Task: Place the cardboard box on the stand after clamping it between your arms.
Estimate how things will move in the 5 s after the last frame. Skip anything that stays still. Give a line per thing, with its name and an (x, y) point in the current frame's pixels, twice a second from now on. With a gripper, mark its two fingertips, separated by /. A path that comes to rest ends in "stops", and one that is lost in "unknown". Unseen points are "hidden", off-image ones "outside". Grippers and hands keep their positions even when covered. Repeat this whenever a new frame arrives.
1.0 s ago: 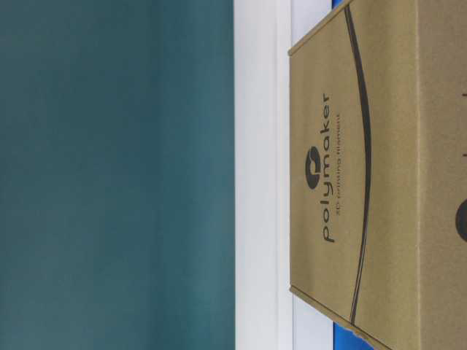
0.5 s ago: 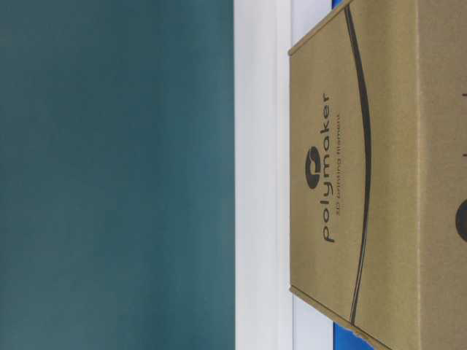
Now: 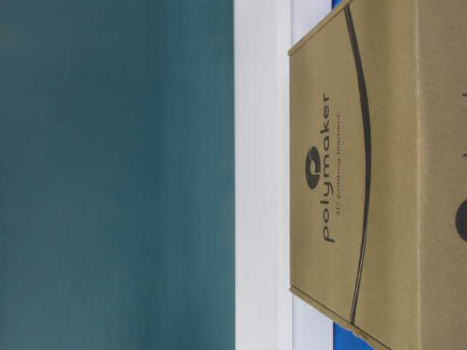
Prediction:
brown cardboard box: (401, 174) (401, 174) (401, 174) (401, 176) (397, 177) (375, 174) (261, 173) (212, 174) (210, 176) (217, 176) (215, 176)
left gripper: outside outside outside outside (352, 320)/(363, 331) (327, 313)/(337, 327) (212, 322)/(220, 338) (162, 327)/(170, 343) (170, 320)/(177, 337) (196, 311)/(207, 328) (202, 304)/(214, 319)
right gripper: outside outside outside outside (352, 32)/(363, 19) (341, 26)/(352, 14) (240, 32)/(251, 17) (196, 37)/(206, 21) (196, 43)/(206, 28) (186, 56)/(195, 43) (184, 63)/(194, 50)

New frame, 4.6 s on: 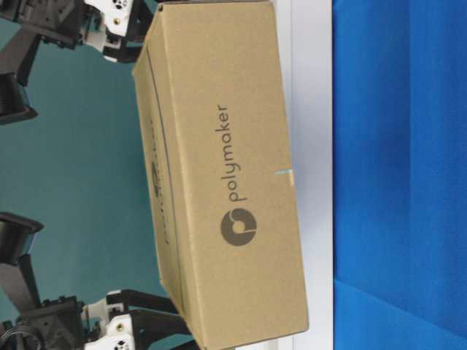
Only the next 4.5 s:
brown cardboard box: (219, 176) (214, 176) (209, 175) (204, 175) (214, 173) (225, 171) (225, 168) (225, 165) (231, 173) (234, 178)
left gripper: (201, 310)/(213, 326) (202, 303)/(214, 317) (203, 295)/(215, 308) (204, 288)/(216, 299) (194, 277)/(202, 287) (183, 266)/(188, 276) (189, 267)/(195, 275) (196, 267)/(201, 274) (151, 301)/(157, 308) (124, 322)/(130, 329)
right gripper: (184, 58)/(193, 45) (185, 64)/(194, 51) (185, 70)/(195, 58) (186, 76)/(196, 64) (209, 76)/(221, 63) (232, 76)/(246, 62) (226, 74)/(238, 60) (219, 73)/(230, 58) (196, 40)/(206, 31) (182, 20)/(191, 15)

